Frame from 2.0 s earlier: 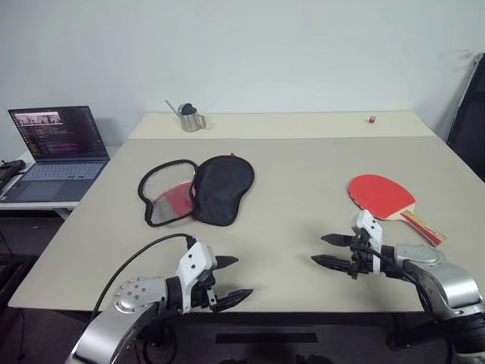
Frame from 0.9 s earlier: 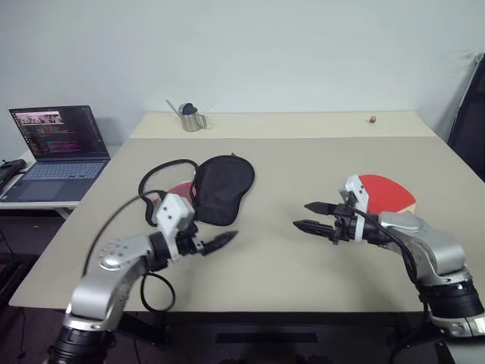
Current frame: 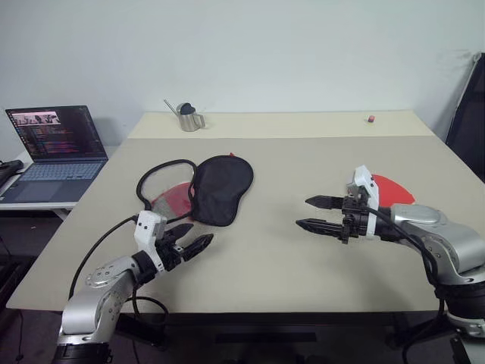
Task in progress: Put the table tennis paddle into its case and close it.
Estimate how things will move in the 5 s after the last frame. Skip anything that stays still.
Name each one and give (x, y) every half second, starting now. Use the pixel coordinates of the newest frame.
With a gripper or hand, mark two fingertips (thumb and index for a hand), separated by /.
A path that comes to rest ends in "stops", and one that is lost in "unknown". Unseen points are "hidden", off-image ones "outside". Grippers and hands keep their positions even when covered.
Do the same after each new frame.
red and black paddle case: (197, 190) (200, 190) (199, 190) (202, 191) (255, 194) (255, 195) (252, 197) (252, 197) (249, 197) (246, 197) (244, 197)
white plush zipper charm: hidden hidden hidden hidden (221, 187) (221, 187) (220, 187) (219, 187) (214, 187) stops
left gripper: (193, 224)/(214, 234) (205, 212)/(221, 218) (213, 212)/(228, 215) (227, 215)/(234, 217) (285, 212)/(291, 213) (286, 227)/(302, 233) (259, 253)/(274, 272) (231, 218)/(247, 238) (208, 202)/(221, 221) (208, 198)/(220, 217) (214, 201)/(226, 221)
right gripper: (305, 201)/(296, 222) (308, 203)/(299, 226) (312, 202)/(302, 224) (316, 202)/(305, 224) (329, 202)/(317, 223) (333, 202)/(321, 223) (330, 200)/(318, 221) (318, 192)/(301, 199) (309, 206)/(290, 208) (293, 206)/(273, 207) (286, 208)/(281, 209)

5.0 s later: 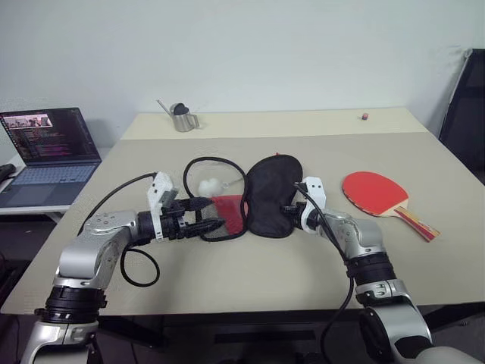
red table tennis paddle: (383, 200) (380, 199) (380, 199) (380, 199) (380, 199) (380, 199) (375, 199) (383, 193) (343, 171) (304, 190) (305, 196)
red and black paddle case: (244, 197) (262, 203) (270, 207) (273, 210) stops
white plush zipper charm: (211, 187) (219, 184) (227, 184) (229, 184) (231, 184) (231, 184) (228, 184) (230, 184) stops
left gripper: (214, 201)/(226, 221) (244, 207)/(251, 233) (252, 207)/(258, 232) (254, 207)/(260, 233) (259, 207)/(265, 233) (272, 203)/(278, 229) (273, 202)/(279, 229) (259, 201)/(266, 227) (231, 206)/(242, 229) (230, 200)/(242, 223) (231, 200)/(243, 223)
right gripper: (286, 208)/(281, 209) (310, 210)/(305, 212) (329, 207)/(319, 210) (349, 200)/(331, 206) (379, 193)/(355, 202) (408, 210)/(384, 217) (404, 211)/(383, 219) (395, 212)/(389, 214) (354, 195)/(347, 196) (311, 209)/(305, 211) (310, 217)/(305, 220)

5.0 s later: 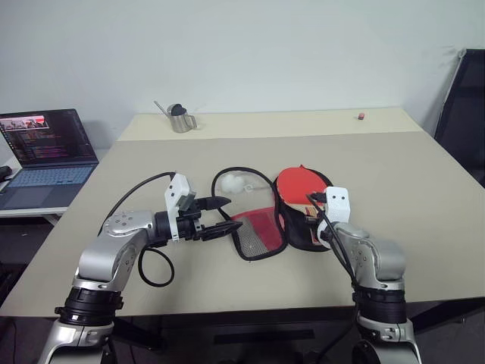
red table tennis paddle: (305, 196) (304, 197) (303, 199) (304, 199) (307, 199) (308, 199) (309, 199) (311, 199) (324, 201) (319, 199) (319, 199)
red and black paddle case: (274, 212) (274, 212) (274, 212) (275, 212) (276, 212) (276, 212) (277, 212) (279, 211) (293, 211) (308, 203) (318, 208)
white plush zipper charm: (233, 184) (233, 184) (233, 184) (233, 183) (234, 183) (234, 183) (236, 183) (237, 182) (251, 180) hidden (245, 178)
left gripper: (231, 200)/(243, 223) (231, 201)/(243, 223) (230, 203)/(242, 225) (230, 202)/(242, 224) (230, 201)/(242, 223) (230, 201)/(242, 223) (210, 199)/(226, 218) (195, 206)/(211, 221) (225, 202)/(240, 216) (277, 177)/(290, 196) (307, 184)/(318, 206)
right gripper: (310, 217)/(305, 220) (310, 218)/(303, 221) (316, 219)/(300, 224) (316, 217)/(300, 221) (318, 217)/(301, 221) (315, 217)/(297, 221) (318, 195)/(292, 213) (332, 187)/(318, 214) (339, 189)/(326, 215) (359, 180)/(343, 206) (386, 178)/(364, 199)

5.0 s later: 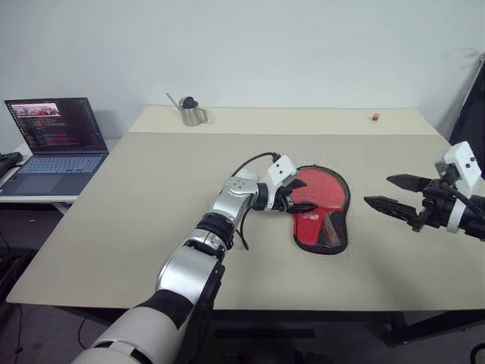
red table tennis paddle: (319, 199) (315, 198) (310, 198) (304, 199) (298, 199) (286, 203) (266, 225) (265, 238) stops
red and black paddle case: (318, 208) (313, 207) (309, 206) (304, 206) (298, 206) (287, 210) (267, 235) (266, 249) stops
white plush zipper charm: (245, 178) (241, 179) (238, 180) (234, 181) (230, 182) (223, 183) (225, 183) (230, 188) (238, 190) (240, 189) (236, 189)
left gripper: (307, 184)/(318, 206) (270, 183)/(282, 203) (258, 183)/(269, 203) (250, 185)/(261, 206) (242, 187)/(252, 209) (231, 213)/(238, 237) (231, 240)/(236, 268) (234, 251)/(237, 280) (235, 250)/(239, 280) (237, 248)/(241, 277) (235, 237)/(243, 262)
right gripper: (386, 178)/(364, 199) (366, 192)/(343, 202) (349, 202)/(330, 208) (332, 207)/(320, 212) (316, 212)/(309, 215) (303, 217)/(297, 220) (283, 240)/(278, 243) (282, 257)/(277, 260) (289, 259)/(282, 263) (301, 253)/(287, 260) (310, 231)/(292, 246)

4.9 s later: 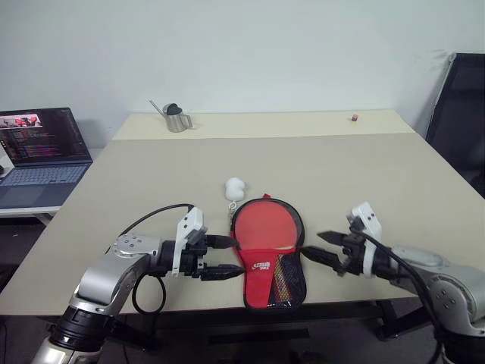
white plush zipper charm: (235, 189) (238, 189) (239, 189) (236, 188) (242, 187) (237, 189) (239, 191) hidden hidden (318, 187) (313, 193)
white handheld controller: hidden hidden hidden hidden hidden hidden hidden (4, 158) (36, 149) (65, 162) (53, 186)
left gripper: (239, 243)/(246, 271) (218, 209)/(233, 225) (211, 181)/(233, 193) (231, 187)/(249, 196) (238, 191)/(249, 196) (236, 193)/(241, 196) (236, 195)/(241, 198) (248, 193)/(252, 196) (269, 189)/(273, 192) (299, 190)/(302, 193) (309, 196)/(311, 199)
right gripper: (317, 234)/(299, 249) (282, 218)/(264, 234) (272, 224)/(253, 240) (271, 226)/(251, 242) (276, 225)/(255, 240) (279, 229)/(258, 246) (277, 233)/(256, 249) (278, 242)/(256, 259) (278, 250)/(255, 266) (278, 254)/(255, 269) (277, 256)/(254, 270)
human hand: outside outside outside outside outside outside outside outside (58, 133)/(73, 134) (71, 155)/(90, 153) (58, 180)/(86, 179)

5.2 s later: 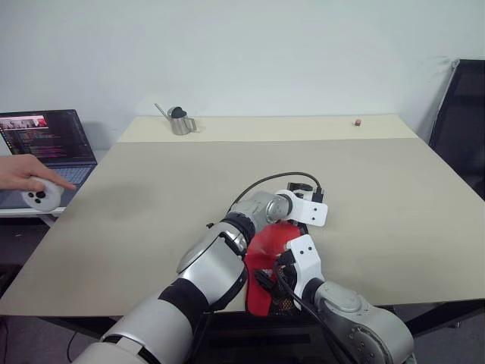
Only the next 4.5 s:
red table tennis paddle: (271, 246) (268, 244) (271, 242) (274, 241) (274, 240) (274, 240) (274, 240) (274, 241) (276, 243) (281, 243)
red and black paddle case: (273, 257) (270, 256) (271, 254) (275, 253) (274, 253) (274, 253) (274, 253) (274, 253) (277, 255) (283, 255)
white plush zipper charm: (310, 196) (305, 202) (305, 203) (308, 201) (307, 200) (307, 199) (307, 199) (309, 202) (326, 214) (344, 240)
white handheld controller: (41, 193) (5, 196) hidden hidden hidden hidden hidden hidden hidden hidden
left gripper: (307, 199)/(309, 202) (296, 183)/(299, 201) (261, 168)/(269, 198) (243, 190)/(257, 217) (267, 205)/(279, 234) (274, 213)/(287, 242) (273, 215)/(286, 244) (279, 218)/(289, 246) (283, 222)/(293, 251) (288, 223)/(297, 252)
right gripper: (276, 256)/(254, 271) (275, 254)/(252, 270) (282, 249)/(260, 265) (301, 232)/(283, 245) (321, 199)/(302, 209) (322, 183)/(302, 189) (309, 193)/(290, 198) (306, 197)/(299, 199) (321, 209)/(315, 211) (337, 234)/(332, 237)
human hand: (44, 187)/(76, 188) (2, 184)/(37, 190) outside outside outside outside outside outside outside outside

